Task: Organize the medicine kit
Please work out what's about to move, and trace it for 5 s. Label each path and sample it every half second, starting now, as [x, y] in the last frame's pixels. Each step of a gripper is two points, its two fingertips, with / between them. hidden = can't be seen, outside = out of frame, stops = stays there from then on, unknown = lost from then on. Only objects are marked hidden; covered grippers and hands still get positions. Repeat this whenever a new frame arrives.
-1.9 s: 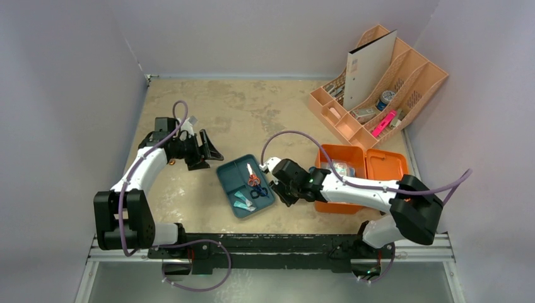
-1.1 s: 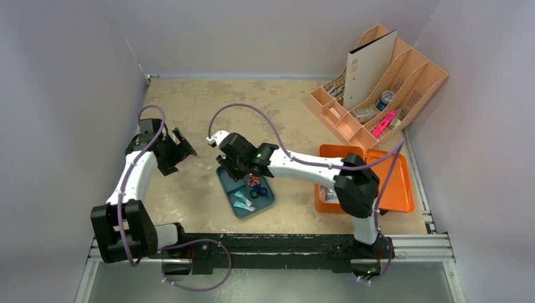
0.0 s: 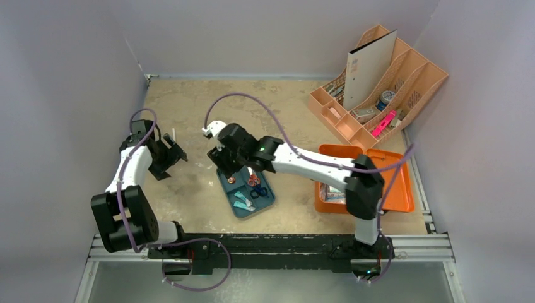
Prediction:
small round copper tin: hidden [171, 162] [171, 162] [171, 162] [171, 162] [174, 163] [178, 164] [186, 160] [206, 155] [222, 160] [227, 168]
robot's left gripper: [171, 174]/[186, 160] [164, 161]/[175, 153] [167, 164]/[176, 158] [167, 165]/[175, 159] [167, 163]/[174, 158] [169, 162]/[174, 159] [175, 165]/[180, 162] [184, 163]/[188, 161] [201, 151]/[206, 148] [226, 159]/[231, 158] [226, 167]/[232, 166]
robot's right gripper: [221, 170]/[231, 159] [238, 171]/[256, 150] [249, 168]/[268, 146] [250, 170]/[267, 148] [249, 169]/[267, 148] [252, 173]/[271, 152] [254, 172]/[273, 152] [256, 171]/[275, 151] [261, 178]/[280, 159] [263, 177]/[283, 159] [265, 176]/[285, 157]

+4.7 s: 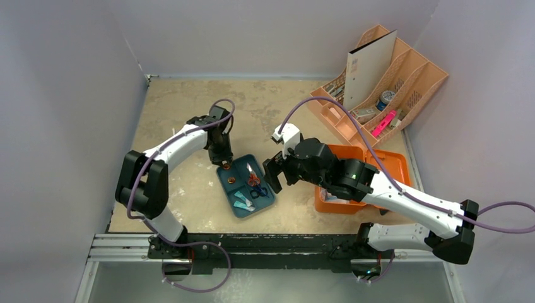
teal divided tray: [246, 186] [246, 186] [246, 186] [246, 186] [246, 186] [246, 186] [246, 186] [246, 186] [247, 186] [253, 179] [270, 170]
small round copper tin: [231, 180] [231, 180] [231, 180] [231, 180] [231, 180] [231, 180] [231, 180] [231, 181] [231, 181] [236, 174] [253, 164]
small round copper tin: [226, 166] [228, 170] [230, 173] [230, 173] [230, 173] [230, 173] [230, 173] [230, 174] [228, 175] [233, 167] [250, 156]
orange-handled scissors: [252, 176] [252, 176] [252, 176] [252, 176] [252, 176] [252, 176] [252, 176] [252, 176] [252, 176] [258, 169] [276, 160]
blue-handled scissors: [258, 190] [258, 190] [258, 190] [258, 190] [258, 190] [258, 190] [258, 190] [259, 190] [260, 189] [266, 183] [284, 177]
light blue sachets: [243, 202] [243, 202] [243, 202] [243, 202] [243, 202] [243, 202] [243, 202] [244, 202] [246, 202] [251, 197] [266, 189]
robot's left gripper: [225, 165]/[230, 164] [226, 168]/[232, 167] [226, 169]/[235, 167] [221, 150]/[232, 148] [222, 163]/[232, 161] [210, 164]/[228, 164] [203, 165]/[224, 166] [203, 165]/[224, 166] [201, 164]/[222, 166] [200, 162]/[222, 163] [219, 162]/[237, 162]
robot's right gripper: [264, 176]/[284, 158] [265, 176]/[286, 157] [268, 174]/[289, 157] [276, 176]/[299, 162] [282, 181]/[301, 172] [269, 188]/[275, 184] [265, 180]/[270, 178] [267, 184]/[269, 182] [268, 183]/[268, 183] [272, 174]/[272, 174] [292, 167]/[292, 167]

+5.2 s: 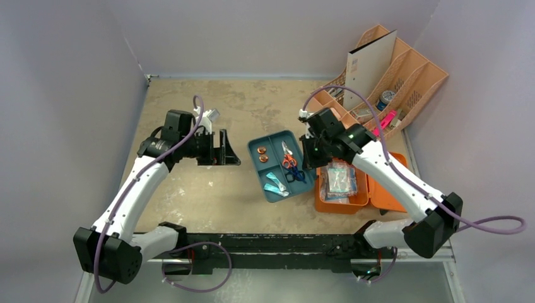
teal divided tray: [281, 166] [313, 166] [339, 167] [346, 164] stops
small round copper tin: [263, 158] [297, 157] [323, 158] [331, 154] [331, 153] [330, 155] [328, 156] [325, 157] [323, 154] stops
small round copper tin: [261, 151] [295, 149] [321, 150] [327, 147] [327, 146] [326, 149] [326, 150] [325, 150] [323, 148] stops
orange-handled scissors: [288, 156] [320, 157] [344, 160] [351, 157] [351, 157] [350, 159] [350, 159] [350, 159] [348, 157] stops
blue-handled scissors: [294, 173] [325, 175] [349, 177] [356, 174] [356, 174] [355, 176] [355, 177] [355, 177] [353, 174] stops
light blue sachets: [275, 185] [303, 184] [325, 184] [333, 182] [332, 181] [332, 183] [332, 183] [332, 183] [330, 181] stops
robot's left gripper: [224, 162]/[240, 162] [230, 165]/[245, 164] [228, 169]/[244, 167] [229, 168]/[244, 167] [232, 167]/[246, 166] [231, 166]/[245, 166] [230, 166]/[244, 166] [230, 166]/[244, 166] [231, 164]/[245, 164] [244, 158]/[255, 155] [293, 150]/[300, 148]
robot's right gripper: [304, 166]/[304, 166] [338, 171]/[338, 171] [363, 172]/[363, 172] [370, 170]/[370, 170] [369, 170]/[369, 170] [370, 172]/[370, 172] [369, 172]/[369, 172] [369, 172]/[369, 172] [367, 171]/[367, 171] stops

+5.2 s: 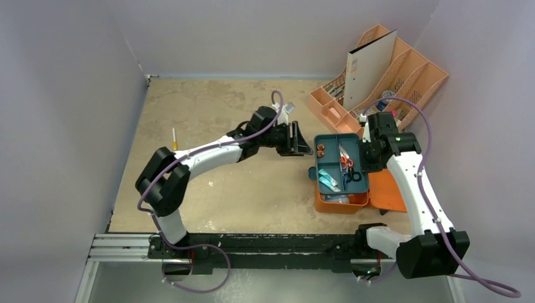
small round copper tin: [320, 153] [323, 155] [327, 158] [330, 160] [331, 161] [331, 161] [331, 161] [331, 161] [331, 162] [330, 166] [329, 170]
small round copper tin: [320, 147] [325, 149] [330, 152] [335, 154] [337, 155] [337, 156] [337, 156] [337, 156] [337, 157] [336, 162] [335, 166]
orange-handled scissors: [345, 157] [347, 159] [349, 162] [350, 164] [351, 166] [351, 166] [351, 166] [351, 166] [351, 167] [350, 170] [350, 173]
blue-handled scissors: [351, 174] [352, 176] [353, 179] [354, 182] [354, 183] [354, 183] [354, 183] [354, 183] [354, 184] [354, 187] [354, 190]
light blue sachets: [329, 180] [329, 181] [330, 183] [331, 185] [331, 186] [331, 186] [331, 186] [331, 186] [331, 187] [331, 189] [332, 192]
robot's left gripper: [304, 153]/[312, 151] [312, 156]/[319, 155] [318, 157]/[324, 156] [318, 160]/[323, 159] [314, 163]/[322, 162] [297, 152]/[310, 151] [253, 145]/[272, 149] [238, 159]/[258, 167] [236, 159]/[256, 167] stops
robot's right gripper: [364, 170]/[364, 170] [365, 169]/[366, 169] [364, 171]/[366, 170] [361, 169]/[367, 169] [348, 156]/[355, 157] [345, 152]/[351, 153] [342, 150]/[347, 150] [341, 147]/[344, 147] [343, 146]/[343, 146] [341, 151]/[341, 151] [340, 155]/[340, 155]

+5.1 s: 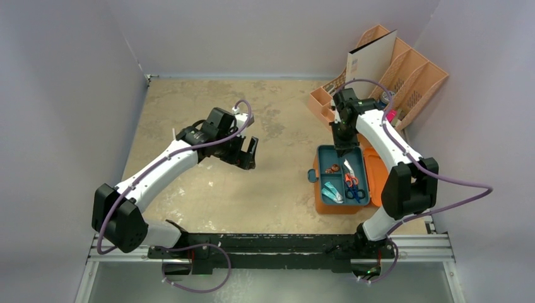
teal divided tray: [344, 175] [344, 175] [344, 175] [344, 175] [345, 175] [344, 176] [338, 176] [331, 176] [326, 176] [323, 177] [319, 172]
orange medicine box with hinged lid: [363, 179] [363, 179] [363, 179] [364, 179] [364, 180] [363, 180] [358, 180] [351, 181] [346, 180] [343, 180] [338, 174]
small round copper tin: [329, 171] [329, 171] [329, 171] [329, 171] [329, 171] [328, 172] [324, 172] [317, 171] [312, 172] [308, 172] [305, 168]
small round copper tin: [335, 167] [335, 167] [335, 167] [336, 168] [336, 169] [334, 169] [329, 169] [322, 168] [318, 169] [314, 170] [310, 165]
orange-handled scissors: [349, 174] [349, 174] [349, 174] [350, 174] [351, 175] [350, 175] [344, 175] [337, 175] [332, 175] [329, 175] [325, 169]
blue-handled scissors: [354, 191] [354, 191] [354, 191] [355, 191] [356, 191] [355, 192] [349, 192] [341, 193] [336, 193] [334, 192] [332, 186]
light blue sachets: [332, 193] [332, 193] [332, 193] [333, 193] [333, 193] [332, 194] [327, 194] [318, 193] [314, 194] [311, 194] [310, 189]
robot's left gripper: [234, 157]/[254, 166] [259, 155]/[273, 157] [305, 169]/[312, 167] [314, 170]/[318, 168] [314, 171]/[317, 169] [312, 174]/[314, 174] [306, 172]/[308, 172] [297, 169]/[299, 169] [290, 172]/[291, 172] stops
robot's right gripper: [339, 155]/[341, 155] [333, 149]/[345, 149] [329, 148]/[353, 149] [329, 149]/[353, 150] [329, 149]/[353, 150] [328, 148]/[352, 149] [326, 151]/[351, 153] [335, 155]/[360, 163] [333, 162]/[352, 168] [341, 163]/[346, 164] [337, 156]/[339, 156]

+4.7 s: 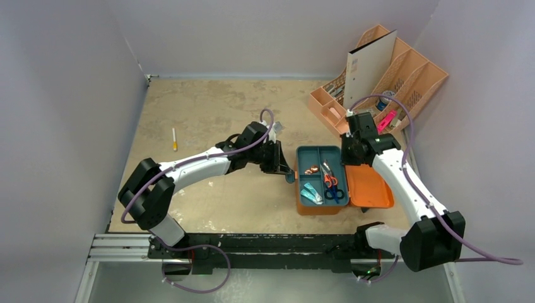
teal divided tray: [323, 177] [316, 168] stops
orange medicine box with hinged lid: [343, 180] [334, 169] [333, 167] [333, 167] [333, 167] [333, 167] [333, 167] [333, 167] [333, 167] [334, 164] [336, 161]
small round copper tin: [308, 172] [302, 165] stops
small round copper tin: [314, 169] [307, 162] stops
orange-handled scissors: [329, 175] [322, 165] stops
blue-handled scissors: [334, 192] [330, 181] stops
robot's left gripper: [289, 172]/[291, 172] [285, 171]/[287, 171] [284, 171]/[286, 171] [280, 168]/[291, 168] [278, 168]/[290, 169] [277, 171]/[289, 172] [280, 172]/[291, 173] stops
robot's right gripper: [343, 162]/[344, 162] [331, 149]/[332, 149] [326, 144]/[344, 146] [349, 137]/[372, 149] [373, 152]/[388, 172] [376, 159]/[387, 181] [371, 160]/[376, 184] [367, 158]/[371, 181] [364, 157]/[367, 179] [364, 155]/[370, 175] [369, 147]/[379, 166]

